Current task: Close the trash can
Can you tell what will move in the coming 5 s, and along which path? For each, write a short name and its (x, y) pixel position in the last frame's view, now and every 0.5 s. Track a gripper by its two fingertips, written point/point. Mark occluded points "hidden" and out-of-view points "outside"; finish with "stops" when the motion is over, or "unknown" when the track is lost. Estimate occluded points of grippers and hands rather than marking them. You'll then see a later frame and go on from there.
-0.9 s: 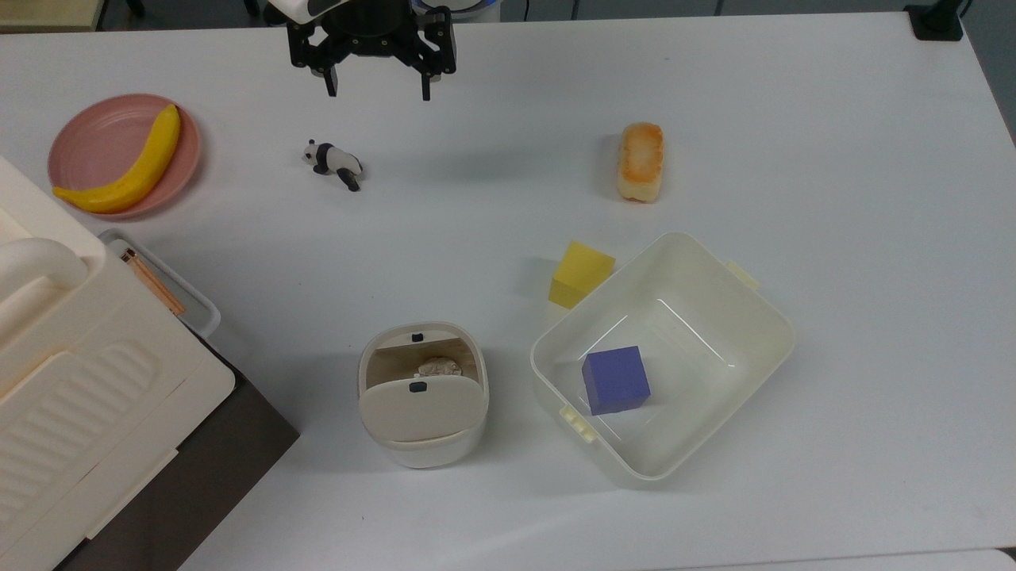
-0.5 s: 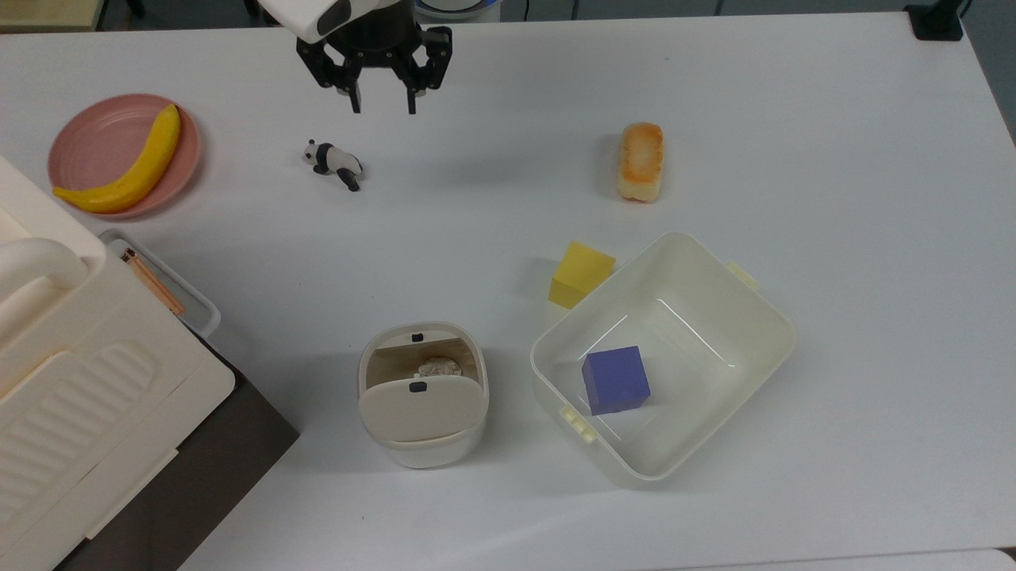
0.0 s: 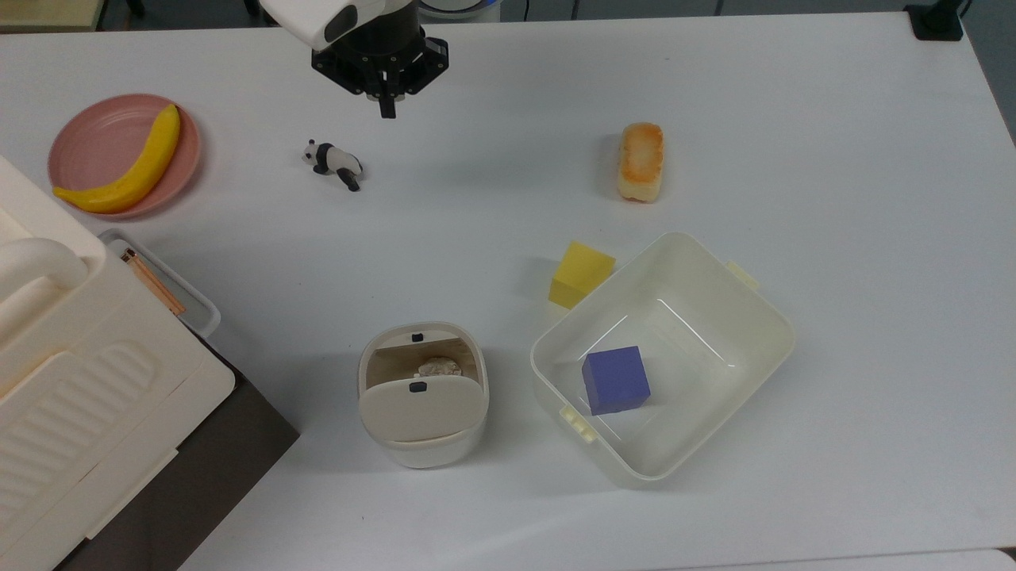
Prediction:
gripper: (390, 115)/(391, 115) (388, 139)/(388, 139) (374, 243)/(375, 243) (402, 337)/(403, 337) (408, 384)/(409, 384) (429, 405)/(430, 405) (422, 357)/(423, 357) (422, 356)/(423, 356) (418, 356)/(418, 356) (395, 255)/(395, 255) (393, 145)/(395, 145)

